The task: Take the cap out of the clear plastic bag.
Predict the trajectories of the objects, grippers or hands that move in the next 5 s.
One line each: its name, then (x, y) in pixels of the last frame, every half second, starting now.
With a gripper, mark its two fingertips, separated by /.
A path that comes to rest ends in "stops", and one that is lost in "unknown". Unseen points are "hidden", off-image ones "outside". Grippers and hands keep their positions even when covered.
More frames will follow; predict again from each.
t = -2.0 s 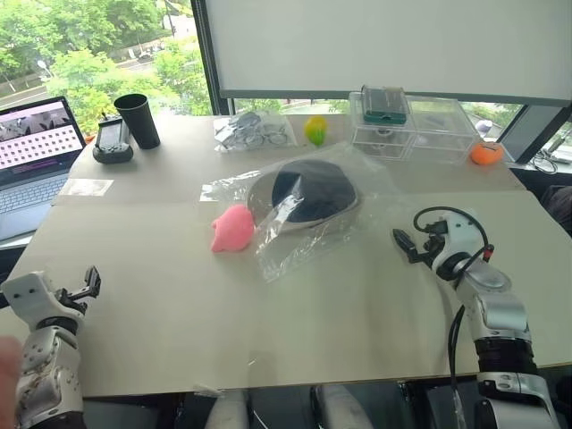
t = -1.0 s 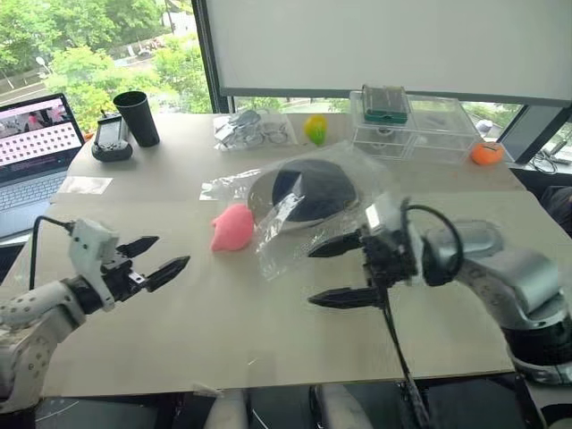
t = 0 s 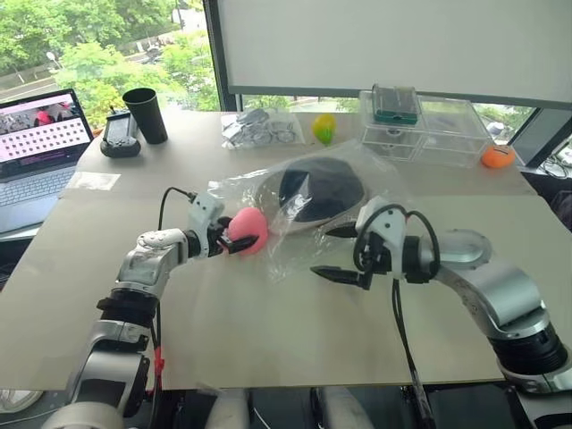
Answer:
pink toy pig: (246, 231) (246, 230) (215, 206) (179, 177) (153, 163) (133, 181) (130, 185) (109, 193) (114, 190) stops
left gripper: (259, 237)/(234, 219) (249, 231)/(240, 225) (220, 207)/(209, 204) (183, 177)/(171, 177) (159, 160)/(143, 162) (146, 166)/(114, 170) (153, 151)/(102, 156) (222, 257)/(201, 233) (207, 257)/(183, 237) (200, 255)/(174, 235) (201, 251)/(174, 232)
right gripper: (310, 268)/(324, 232) (308, 265)/(324, 230) (308, 263)/(325, 229) (308, 261)/(325, 228) (308, 260)/(326, 227) (308, 259)/(327, 227) (311, 261)/(329, 230) (320, 255)/(341, 223) (310, 263)/(333, 232) (291, 274)/(308, 237) (278, 265)/(284, 234)

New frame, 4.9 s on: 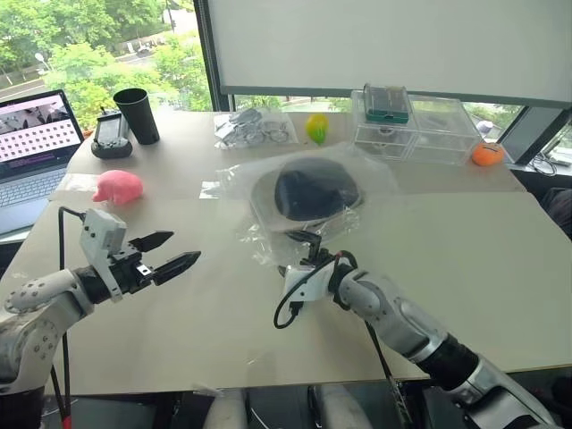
beige cap with dark lining: (307, 194) (305, 193) (304, 194) (312, 198) (332, 209) (343, 206) (349, 202) (349, 202) (349, 202) stops
clear plastic bag: (305, 198) (304, 196) (303, 195) (311, 199) (333, 208) (340, 205) (343, 203) (345, 206) (346, 206) (350, 204) (352, 202)
left gripper: (201, 251)/(174, 232) (200, 251)/(173, 232) (201, 249)/(174, 230) (203, 249)/(175, 229) (205, 250)/(177, 230) (211, 252)/(184, 232) (220, 257)/(195, 235) (232, 262)/(210, 238) (269, 248)/(255, 213) (291, 243)/(278, 207) (292, 231)/(292, 213)
right gripper: (278, 267)/(285, 232) (277, 254)/(278, 238) (276, 250)/(275, 244) (297, 256)/(296, 252) (350, 271)/(351, 266) (371, 266)/(372, 261) (382, 263)/(383, 255) (391, 284)/(394, 259) (345, 265)/(356, 241) (353, 255)/(368, 237) (373, 267)/(392, 252)

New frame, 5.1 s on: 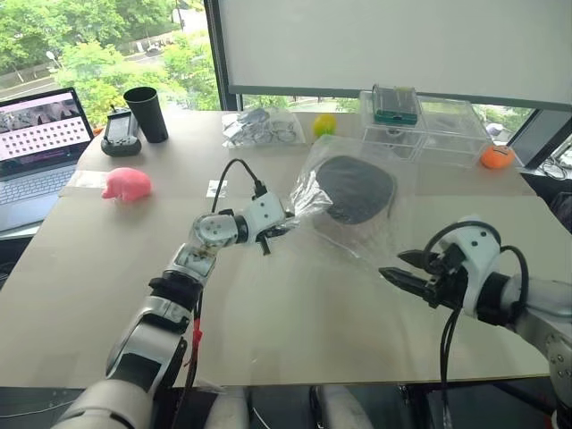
beige cap with dark lining: (353, 202) (344, 206) (322, 228) (328, 228) (341, 226) (341, 222) (341, 221) (341, 213) (336, 210) (330, 204) (329, 202)
clear plastic bag: (352, 202) (342, 202) (319, 229) (326, 225) (333, 223) (336, 217) (340, 216) (340, 213) (338, 211) (332, 206) (329, 206)
left gripper: (291, 228)/(294, 214) (272, 232)/(271, 228) (258, 262)/(255, 256) (301, 261)/(299, 256) (322, 243)/(320, 239) (323, 221)/(321, 216) (323, 221)/(321, 216) (323, 219)/(321, 214) stops
right gripper: (378, 270)/(397, 256) (368, 269)/(387, 254) (360, 263)/(377, 248) (339, 307)/(342, 272) (322, 288)/(337, 267) (341, 255)/(360, 238) (351, 272)/(364, 250) (342, 256)/(357, 229) (333, 268)/(343, 248) (327, 251)/(346, 229) (321, 238)/(342, 234)

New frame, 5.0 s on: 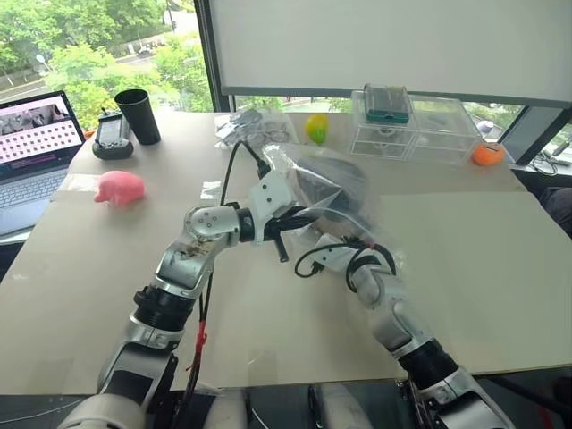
beige cap with dark lining: (329, 202) (328, 203) (312, 209) (341, 210) (346, 231) (333, 198) (340, 219) (346, 240) (365, 261) (391, 202) (390, 152)
clear plastic bag: (329, 206) (328, 206) (314, 207) (333, 210) (337, 221) (316, 181) (323, 200) (331, 218) (336, 214) (339, 213) (343, 211)
left gripper: (318, 218)/(316, 214) (317, 219)/(316, 214) (317, 219)/(316, 214) (316, 218)/(314, 214) (312, 218)/(310, 214) (307, 216)/(306, 212) (309, 222)/(307, 217) (310, 227)/(308, 223) (312, 221)/(310, 216) stops
right gripper: (321, 238)/(342, 234) (333, 231)/(340, 224) (316, 226)/(321, 222) (360, 235)/(365, 230) (356, 263)/(358, 256) (348, 231)/(352, 227) (360, 253)/(364, 249) (372, 276)/(375, 271) (387, 293)/(393, 282) (416, 248)/(422, 244) (415, 184)/(421, 180)

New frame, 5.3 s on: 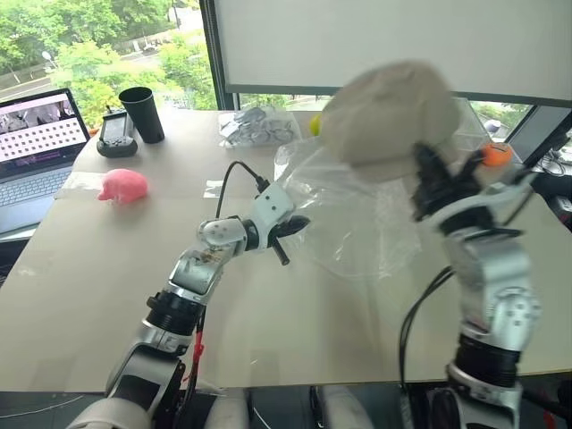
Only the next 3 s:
beige cap with dark lining: (390, 122) (337, 184) (326, 205) (327, 205) (331, 208) (336, 210) (341, 212)
clear plastic bag: (345, 210) (330, 215) (320, 218) (316, 221) (319, 222) (325, 225) (330, 227)
left gripper: (310, 222)/(308, 218) (304, 223)/(302, 218) (299, 226)/(294, 220) (293, 246)/(284, 228) (286, 265)/(270, 234) (223, 243)/(189, 230) (172, 231)/(122, 235)
right gripper: (415, 146)/(421, 142) (361, 208)/(365, 199) (343, 243)/(345, 226) (346, 253)/(346, 228) (363, 264)/(356, 240) (398, 231)/(419, 215) (416, 221)/(459, 210)

